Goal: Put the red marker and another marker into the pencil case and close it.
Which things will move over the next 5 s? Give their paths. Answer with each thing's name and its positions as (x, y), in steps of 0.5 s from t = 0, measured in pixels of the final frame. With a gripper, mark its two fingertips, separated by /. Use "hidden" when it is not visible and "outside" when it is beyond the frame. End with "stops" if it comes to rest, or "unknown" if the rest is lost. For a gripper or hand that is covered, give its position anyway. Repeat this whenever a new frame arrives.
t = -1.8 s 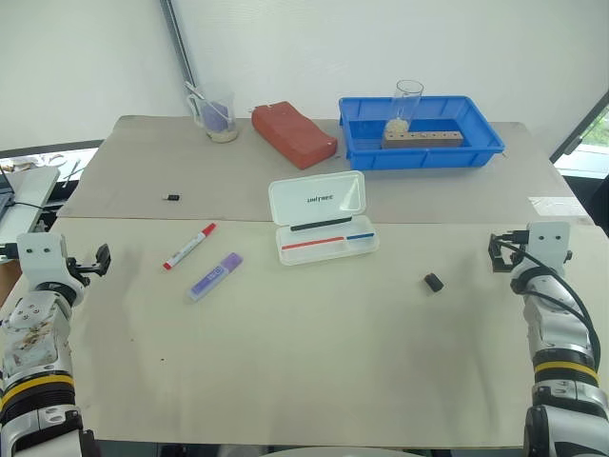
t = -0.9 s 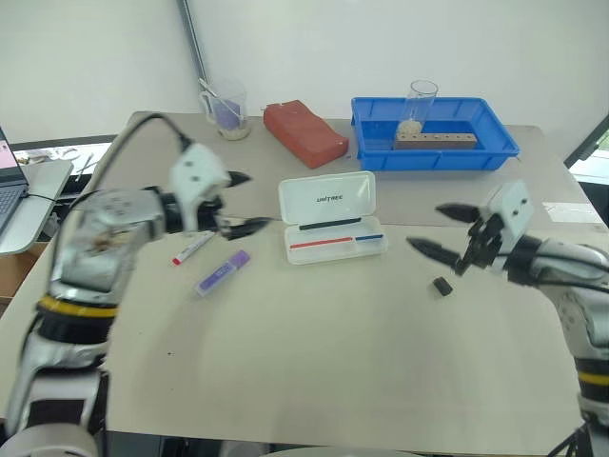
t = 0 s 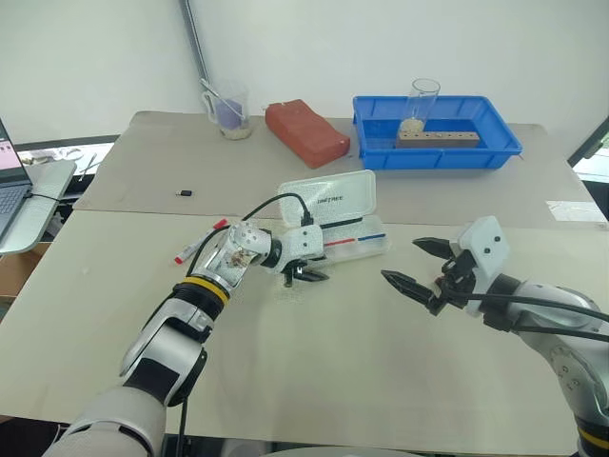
translucent white pencil case: (333, 217) (334, 236) (329, 255) (329, 261) stops
white marker with red cap: (201, 241) (197, 243) (201, 241) (203, 241) (199, 242) (204, 239) (197, 237) (218, 207) (271, 241) (324, 276) (324, 272)
left gripper: (330, 277)/(324, 257) (318, 281)/(315, 272) (310, 305)/(311, 289) (309, 305)/(314, 266) (264, 238)/(245, 203) (223, 240)/(196, 220) (205, 239)/(196, 234) (221, 213)/(214, 205) (275, 248)/(271, 228) (328, 282)/(327, 252) (289, 281)/(283, 252)
right gripper: (381, 271)/(412, 242) (381, 268)/(411, 237) (376, 303)/(397, 266) (375, 311)/(391, 272) (357, 284)/(374, 243) (319, 260)/(336, 214) (298, 222)/(321, 171) (332, 258)/(353, 214) (344, 271)/(365, 228) (355, 284)/(377, 243) (338, 287)/(355, 243)

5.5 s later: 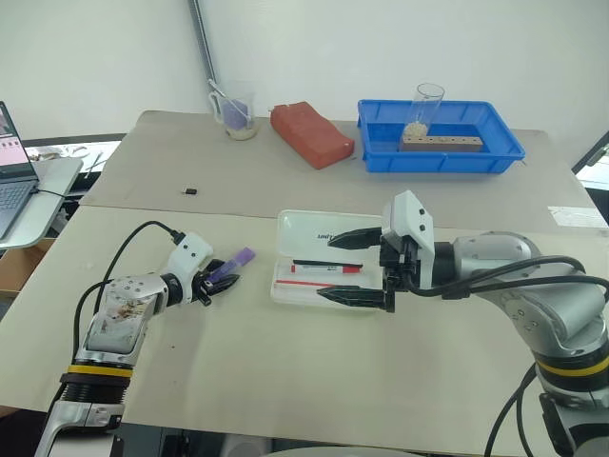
purple highlighter marker: (228, 269) (256, 243) (296, 271) (307, 289) (306, 292) (306, 293) stops
small black eraser: hidden hidden hidden hidden (443, 286) (443, 286) (443, 286) (399, 288) (369, 294) (368, 299) (367, 301)
left gripper: (240, 275)/(226, 262) (264, 250)/(258, 234) (298, 280)/(297, 262) (308, 299)/(308, 280) (314, 296)/(317, 261) (338, 298)/(346, 245) (347, 298)/(356, 241) (320, 304)/(328, 250) (306, 311)/(312, 258) (313, 261)/(309, 213) (305, 208)/(298, 183)
right gripper: (316, 291)/(327, 244) (341, 301)/(355, 257) (359, 300)/(379, 261) (366, 295)/(389, 259) (389, 294)/(415, 264) (417, 294)/(446, 272) (430, 288)/(448, 277) (389, 290)/(398, 281) (361, 297)/(366, 285) (359, 284)/(370, 257) (359, 249)/(383, 212)

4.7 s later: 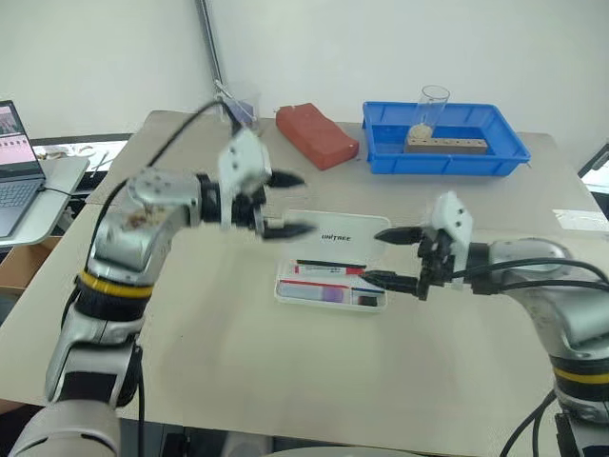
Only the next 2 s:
translucent white pencil case: (333, 261) (333, 261) (332, 267) (331, 277) (330, 286)
left gripper: (317, 228)/(305, 182) (298, 195)/(293, 183) (301, 219)/(299, 214) (311, 249)/(308, 245) (315, 252)/(313, 248)
right gripper: (358, 274)/(373, 237) (359, 232)/(389, 195) (359, 239)/(389, 202) (362, 262)/(388, 225) (365, 276)/(388, 241)

